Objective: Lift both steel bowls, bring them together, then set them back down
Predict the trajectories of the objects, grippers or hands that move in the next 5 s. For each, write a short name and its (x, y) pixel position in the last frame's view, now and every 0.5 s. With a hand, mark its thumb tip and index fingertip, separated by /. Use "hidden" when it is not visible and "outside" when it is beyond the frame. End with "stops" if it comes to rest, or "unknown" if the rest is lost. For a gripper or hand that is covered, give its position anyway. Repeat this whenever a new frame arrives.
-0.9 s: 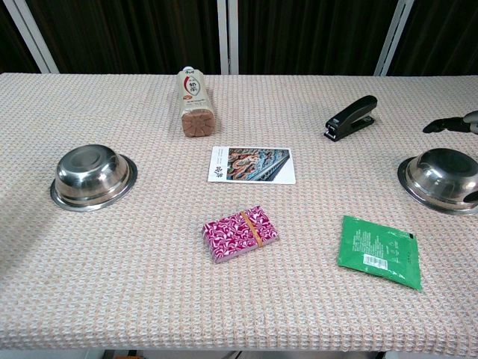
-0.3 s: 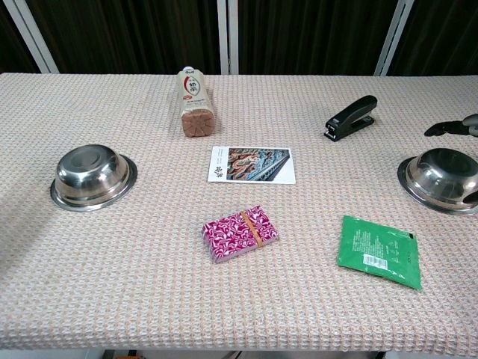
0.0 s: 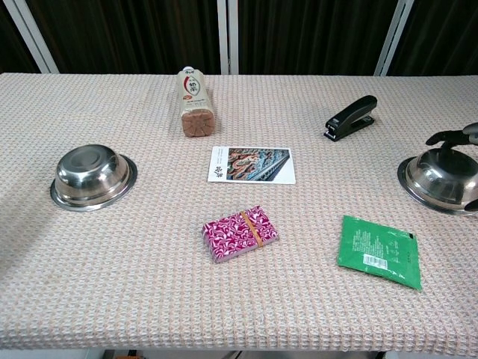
steel bowl: (93, 177) (93, 177) (93, 177) (93, 177) (93, 177) (94, 178) (101, 118) (118, 33) (165, 1) (183, 0) (181, 0)
steel bowl: (444, 181) (446, 165) (442, 66) hidden hidden hidden (436, 4) (361, 7) (265, 3) (226, 0) (215, 0)
left robot hand: outside outside outside outside (72, 197)/(107, 124) (78, 201)/(113, 147) (91, 142)/(115, 87) outside outside outside outside
right robot hand: (465, 208)/(426, 144) (459, 183)/(436, 132) (443, 93)/(457, 34) outside outside outside outside (340, 0)/(345, 4) outside outside outside

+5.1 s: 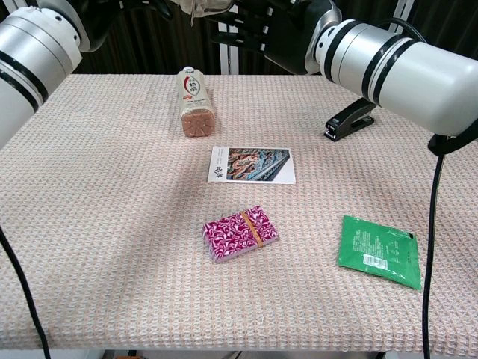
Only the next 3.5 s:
steel bowl: (181, 0) (172, 0) (183, 2) (183, 1) (180, 0) (111, 13) (38, 85) (29, 142)
steel bowl: (212, 0) (238, 0) (219, 2) (220, 1) (214, 0) (282, 13) (407, 100) (464, 161)
left robot hand: outside outside outside outside outside (69, 41)/(71, 0) (31, 112)/(43, 57) (13, 167)/(40, 99)
right robot hand: outside outside (238, 0)/(232, 0) outside outside (324, 32)/(340, 7) (416, 114)/(419, 73) (477, 177)/(471, 123)

